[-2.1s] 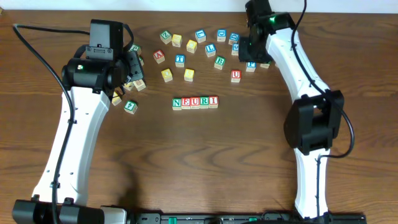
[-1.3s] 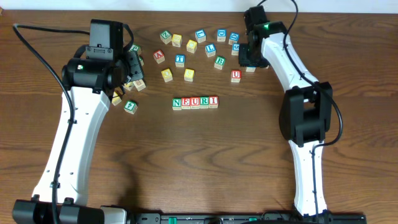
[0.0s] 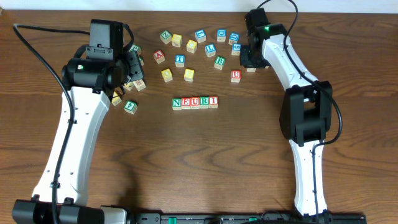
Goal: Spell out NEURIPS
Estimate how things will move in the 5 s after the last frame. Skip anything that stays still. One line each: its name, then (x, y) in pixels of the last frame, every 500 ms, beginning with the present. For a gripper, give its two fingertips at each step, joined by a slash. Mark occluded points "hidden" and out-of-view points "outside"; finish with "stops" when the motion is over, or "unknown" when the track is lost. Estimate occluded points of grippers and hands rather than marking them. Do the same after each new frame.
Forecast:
blue P letter block: (251, 66) (250, 69) (244, 79) (233, 93) (227, 102) (227, 102) (226, 103) (226, 103) (226, 103) hidden hidden
robot's right gripper: (250, 63)/(255, 63) (249, 60)/(255, 60) (232, 83)/(239, 83) (229, 95)/(235, 94) (225, 100)/(231, 99) (222, 101)/(231, 100) (219, 97)/(229, 96) (226, 97)/(233, 96) (234, 101)/(235, 101) (233, 105)/(236, 105) (229, 104)/(232, 104)

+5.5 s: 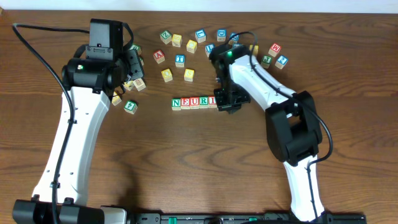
robot's left gripper: (117, 67)/(135, 63) (117, 67)/(135, 63) (118, 67)/(135, 63) (117, 67)/(135, 63) (112, 67)/(131, 62) (81, 72)/(100, 66) stops
robot's right gripper: (230, 113)/(230, 113) (224, 111)/(224, 111) (222, 110)/(223, 110) (221, 108)/(222, 108) (201, 51)/(212, 50) (182, 62)/(196, 62) (183, 68)/(195, 68) (184, 71)/(195, 71) (187, 74)/(194, 74) (188, 75)/(194, 74) (194, 70)/(200, 69)

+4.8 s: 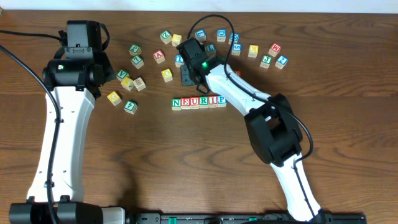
yellow S letter block: hidden hidden (241, 86) hidden hidden hidden hidden hidden (238, 103) stops
robot's right gripper: (191, 75)/(196, 74) (211, 60)/(218, 60) (238, 74)/(245, 74) (237, 91)/(243, 91) (238, 96)/(244, 95) (236, 98)/(242, 97) (232, 100)/(241, 98) (233, 93)/(243, 92) (245, 86)/(256, 86) (251, 93)/(262, 94) (251, 104)/(253, 104)

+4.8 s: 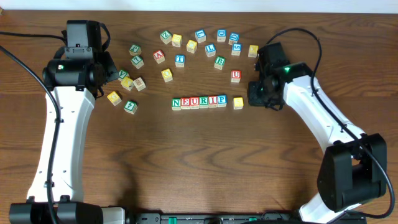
yellow S letter block: (238, 103) (238, 103) (238, 103) (237, 102) (236, 100) (236, 99) (235, 99) (235, 99) (234, 100) stops
robot's right gripper: (254, 100)/(257, 100) (250, 111)/(251, 111) (246, 113)/(246, 113) (242, 108)/(242, 108) (238, 107)/(238, 107) (246, 100)/(246, 100) (246, 99)/(246, 99) (244, 96)/(245, 96) (242, 99)/(242, 99) (239, 100)/(239, 100) (239, 96)/(240, 96)

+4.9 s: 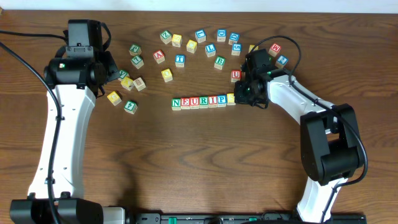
robot's right gripper: (239, 97)/(239, 97) (237, 88)/(238, 88) (229, 89)/(229, 89) (229, 90)/(230, 90) (228, 89)/(229, 89) (237, 90)/(238, 90) (239, 99)/(240, 99) (235, 99)/(236, 99) (236, 100)/(237, 100) (243, 87)/(246, 87) (249, 84)/(253, 84)

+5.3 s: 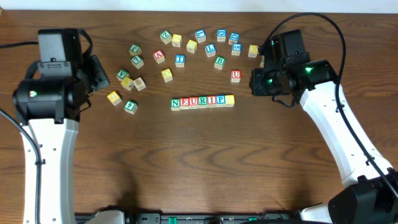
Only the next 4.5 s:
robot's left gripper: (76, 77)/(96, 69) (66, 76)/(86, 68) stops
robot's right gripper: (251, 84)/(255, 84) (250, 83)/(255, 83) (250, 81)/(258, 81) (249, 81)/(258, 81) (248, 80)/(259, 80) (247, 80)/(260, 80) (243, 78)/(264, 78) (248, 73)/(281, 72) (256, 71)/(291, 71) (274, 54)/(311, 55)

